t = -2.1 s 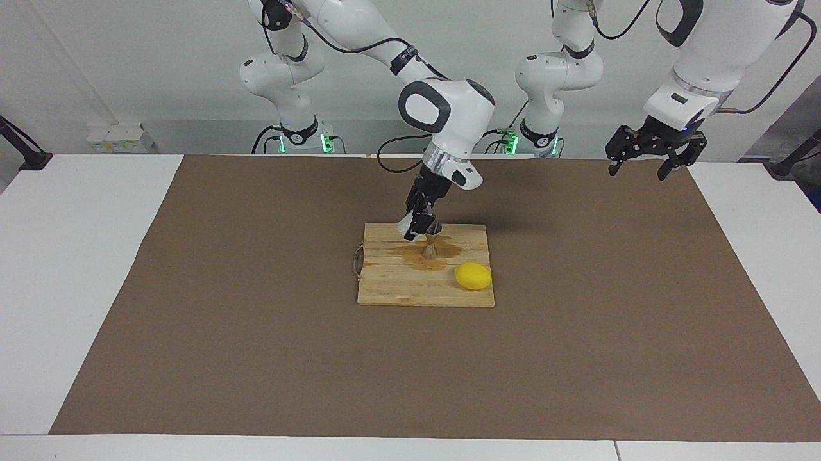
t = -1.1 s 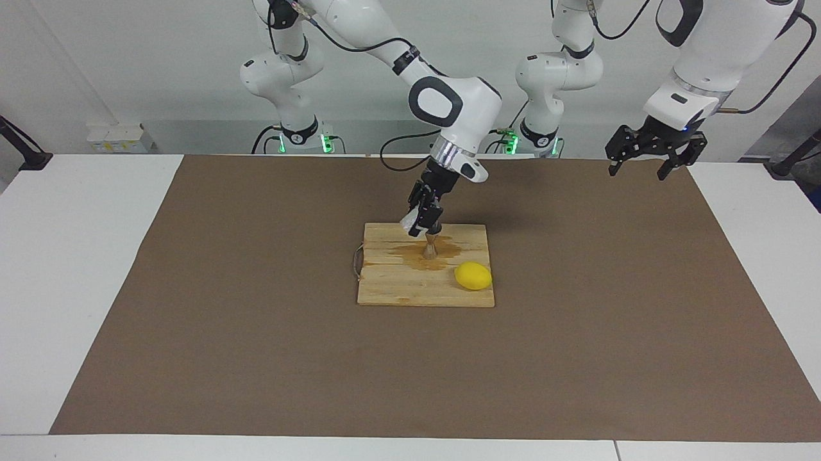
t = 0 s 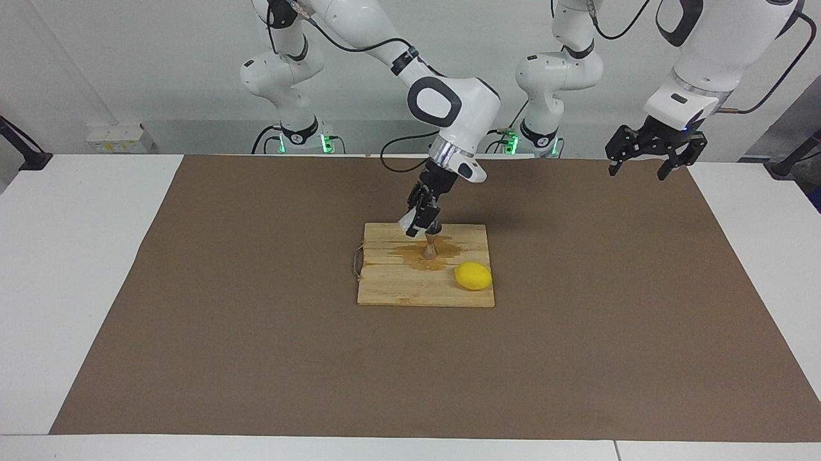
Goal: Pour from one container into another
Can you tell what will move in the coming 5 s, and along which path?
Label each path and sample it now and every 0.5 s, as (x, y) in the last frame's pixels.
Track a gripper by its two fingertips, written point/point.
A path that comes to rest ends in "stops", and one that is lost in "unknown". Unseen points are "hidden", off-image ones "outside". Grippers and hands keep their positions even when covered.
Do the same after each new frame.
small clear glass cup: (410, 223) (408, 220) (404, 217) (394, 221) (381, 228) (350, 244) (316, 255) (294, 259) (290, 261) (285, 262) (283, 262)
robot's right gripper: (410, 236)/(406, 226) (404, 233)/(404, 222) (402, 228)/(403, 216) (386, 233)/(390, 219) (370, 246)/(376, 231) (343, 261)/(350, 244) (308, 270)/(315, 253) (291, 275)/(297, 258) (293, 278)/(298, 261) (282, 276)/(287, 260) (277, 280)/(287, 252)

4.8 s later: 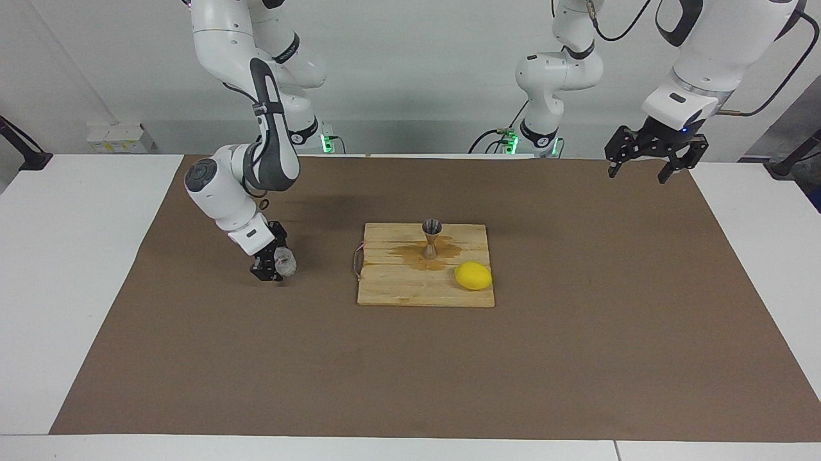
robot's right gripper: (280, 279)/(287, 255) (277, 279)/(286, 250) (275, 271)/(285, 241) (274, 258)/(284, 227) (262, 244)/(275, 214) (241, 241)/(259, 213) (224, 226)/(258, 199) (219, 197)/(266, 186) (229, 175)/(273, 177) (222, 154)/(266, 160) (228, 151)/(273, 156)

